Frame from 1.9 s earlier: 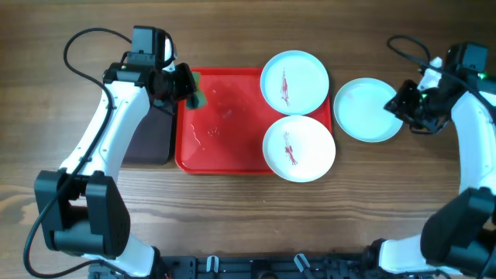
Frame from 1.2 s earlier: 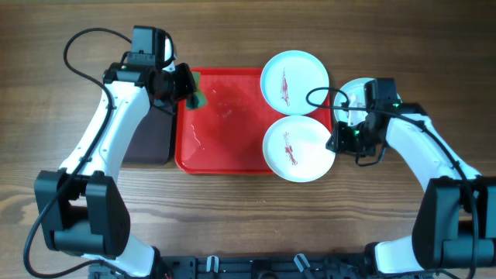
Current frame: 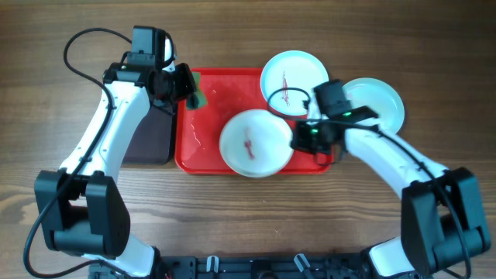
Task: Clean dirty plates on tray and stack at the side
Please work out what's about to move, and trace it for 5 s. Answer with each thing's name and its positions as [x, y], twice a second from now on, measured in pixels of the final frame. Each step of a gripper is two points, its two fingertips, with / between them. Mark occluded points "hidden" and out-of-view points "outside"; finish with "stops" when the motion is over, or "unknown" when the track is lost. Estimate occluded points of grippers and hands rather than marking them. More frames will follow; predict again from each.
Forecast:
white plate: [257, 143] [233, 126] [230, 126] [228, 125] [227, 124] [229, 124] [227, 128] [220, 128] [219, 124] [221, 131] [227, 124]
green and yellow sponge: [196, 92] [196, 92] [199, 94] [201, 95] [204, 113] [219, 124] [234, 133] [220, 135] [213, 128] [214, 138] [231, 131]
robot's left gripper: [191, 88]/[191, 88] [191, 88]/[191, 88] [191, 88]/[191, 88] [198, 89]/[198, 89] [200, 109]/[200, 109] [221, 120]/[222, 120] [242, 131]/[242, 131] [215, 129]/[215, 129] [202, 120]/[202, 120] [211, 134]/[211, 134] [242, 130]/[242, 130]
robot's right gripper: [289, 143]/[290, 143] [266, 135]/[266, 135] [263, 128]/[270, 130] [259, 123]/[261, 124] [259, 124]/[260, 124] [260, 124]/[260, 124] [260, 124]/[260, 124] [253, 128]/[254, 128] [253, 125]/[253, 125] [255, 125]/[256, 125] [261, 122]/[261, 122]

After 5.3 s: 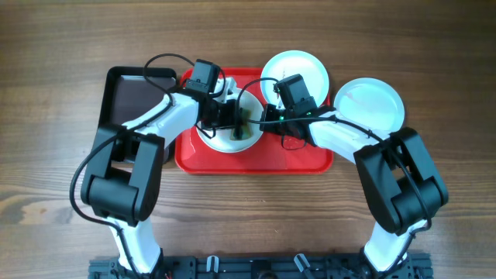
white plate: [230, 120] [229, 117] [228, 117] [226, 124] [224, 128] [225, 125] [224, 124] [220, 133] [222, 139] [223, 135] [221, 130]
green and yellow sponge: [242, 126] [227, 108] [234, 105] [244, 116] [242, 129] [249, 126] [236, 117] [212, 125] [211, 142] [219, 137] [225, 120]
robot's left gripper: [239, 122]/[239, 122] [221, 100]/[221, 100] [235, 97]/[235, 97] [243, 116]/[243, 116] [236, 128]/[236, 128] [249, 125]/[249, 125] [231, 109]/[231, 109] [198, 124]/[199, 124] [207, 142]/[207, 142] [234, 147]/[234, 147] [238, 122]/[238, 122]
robot's right gripper: [262, 122]/[262, 122] [260, 122]/[260, 122] [260, 122]/[260, 122] [259, 125]/[259, 125] [256, 127]/[257, 127] [257, 126]/[258, 126] [257, 125]/[258, 125] [251, 127]/[252, 127] stops

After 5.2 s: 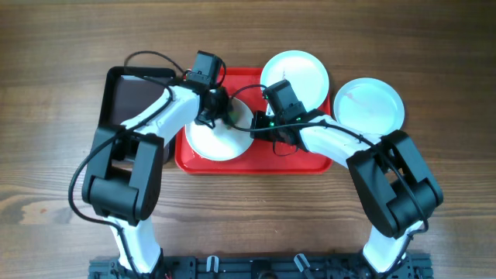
white plate: [220, 128] [216, 138] [217, 138] [220, 127] [217, 131] [216, 136] [218, 133] [220, 129] [218, 128] [215, 133] [219, 133]
green and yellow sponge: [228, 114] [208, 129] [232, 148] [231, 132] [208, 125] [207, 135] [227, 136] [239, 133] [217, 119] [208, 125] [218, 123]
robot's left gripper: [220, 111]/[220, 111] [196, 128]/[196, 128] [236, 155]/[236, 155] [239, 125]/[239, 125] [190, 118]/[190, 118] [197, 138]/[197, 138] [232, 156]/[232, 156] [241, 130]/[241, 130] [202, 114]/[202, 114] [201, 121]/[201, 121] [217, 118]/[217, 118]

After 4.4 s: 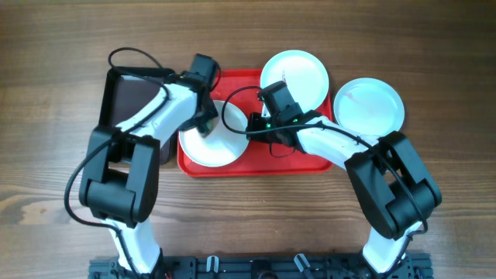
white plate: [214, 133] [219, 133] [219, 133] [218, 133] [226, 128] [253, 111] [281, 95] [290, 76] [286, 71] [279, 75] [273, 80]
green and yellow sponge: [205, 124] [221, 127] [204, 106] [195, 93] stops
robot's left gripper: [197, 121]/[198, 121] [219, 123]/[219, 123] [201, 88]/[201, 88] [188, 87]/[188, 87] stops
robot's right gripper: [248, 131]/[248, 131] [252, 131]/[252, 131] [247, 124]/[255, 125] [247, 120]/[252, 120] [247, 130]/[247, 130] [287, 121]/[288, 121] [321, 100]/[322, 100] [315, 83]/[316, 83] [313, 83]/[314, 83] [314, 83]/[314, 83] [301, 86]/[301, 86]

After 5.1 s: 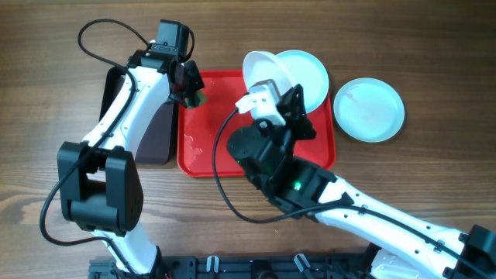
white plate: [271, 81] [261, 96] [250, 129] [316, 94] [366, 98] [368, 108] stops
light blue plate: [295, 82] [295, 82] [295, 82] [295, 82] [295, 82] [295, 82] [295, 82] [295, 84] [275, 105] [261, 123] [254, 125]
robot's right gripper: [300, 86]/[300, 86] [291, 97]/[291, 97] [282, 116]/[282, 116] [354, 103]/[354, 103] [406, 116]/[407, 116] [378, 101]/[393, 114] [310, 97]/[319, 102] [306, 113]/[310, 116] [280, 148]/[285, 150] [272, 105]/[293, 106] [277, 109]/[282, 108]

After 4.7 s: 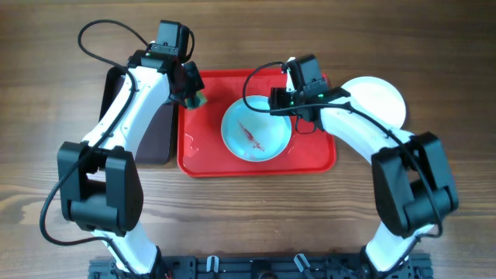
light blue plate: [257, 129] [253, 122] [249, 115] [247, 114] [247, 116] [248, 116] [244, 117] [242, 122] [243, 127] [242, 120] [242, 122]
green and yellow sponge: [195, 94] [195, 94] [195, 94] [212, 100] [228, 113] [250, 118] [249, 112] [239, 119] [236, 136] [239, 117] [235, 119]
robot's left gripper: [188, 89]/[188, 89] [188, 89]/[188, 89] [188, 89]/[188, 89] [210, 93]/[210, 93] [227, 106]/[227, 106] [257, 121]/[257, 121] [242, 96]/[242, 96] [226, 119]/[226, 119] [239, 130]/[239, 130] [252, 105]/[252, 105] [213, 113]/[213, 113]
robot's right gripper: [270, 102]/[289, 101] [281, 118]/[282, 118] [278, 119]/[282, 120] [279, 119]/[279, 119] [279, 119]/[279, 119] [279, 119]/[279, 119] [278, 118]/[278, 118] [274, 121]/[274, 121] [275, 121]/[275, 121] [278, 119]/[278, 120] [272, 120]/[272, 121]

